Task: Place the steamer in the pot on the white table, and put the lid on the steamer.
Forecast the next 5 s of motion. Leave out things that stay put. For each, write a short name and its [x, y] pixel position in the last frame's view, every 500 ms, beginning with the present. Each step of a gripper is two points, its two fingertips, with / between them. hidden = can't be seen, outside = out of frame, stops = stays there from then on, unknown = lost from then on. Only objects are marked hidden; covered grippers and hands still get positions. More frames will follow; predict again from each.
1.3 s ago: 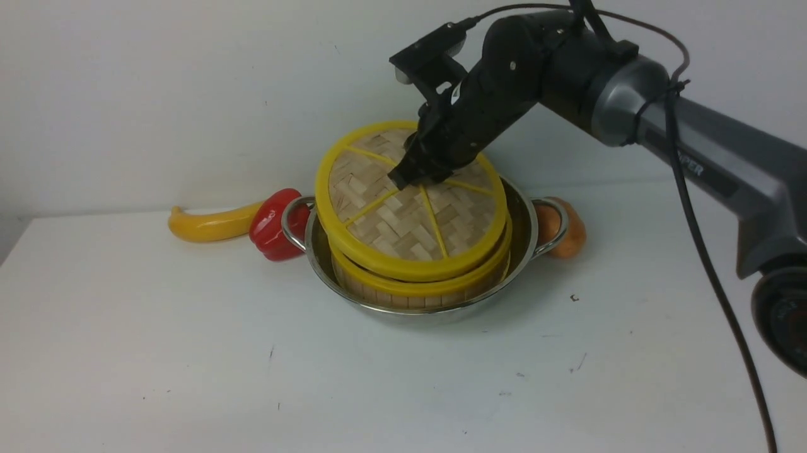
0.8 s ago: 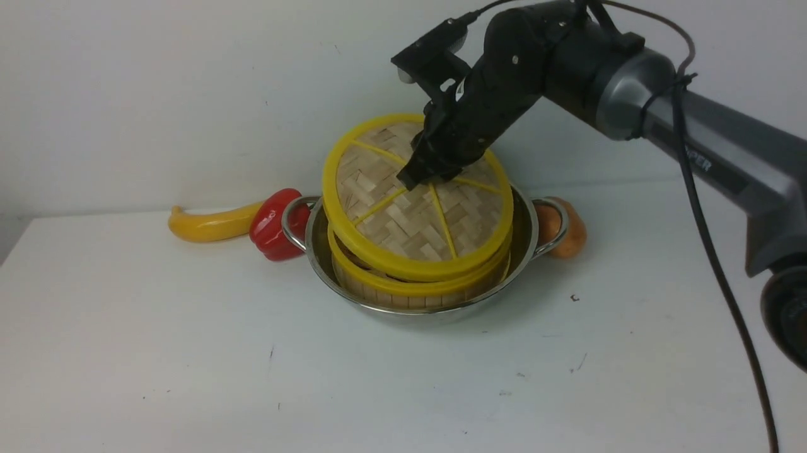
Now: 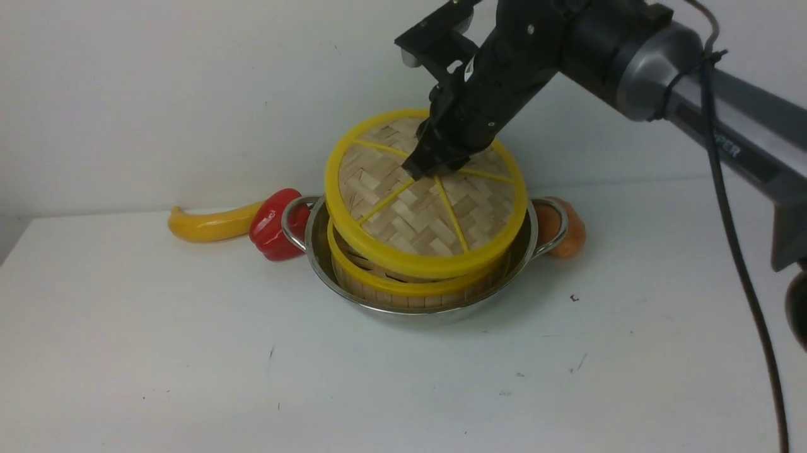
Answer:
yellow-rimmed bamboo steamer lid: [426, 194] [423, 202] [421, 201] [422, 210] [422, 214] [422, 220] stops
robot's right gripper: [423, 172]/[432, 164] [419, 181]/[427, 173] [418, 180]/[427, 172] [417, 187]/[425, 180] [404, 190]/[413, 183] [415, 193]/[423, 185] [408, 201]/[416, 193] [398, 167]/[432, 137] outside outside outside

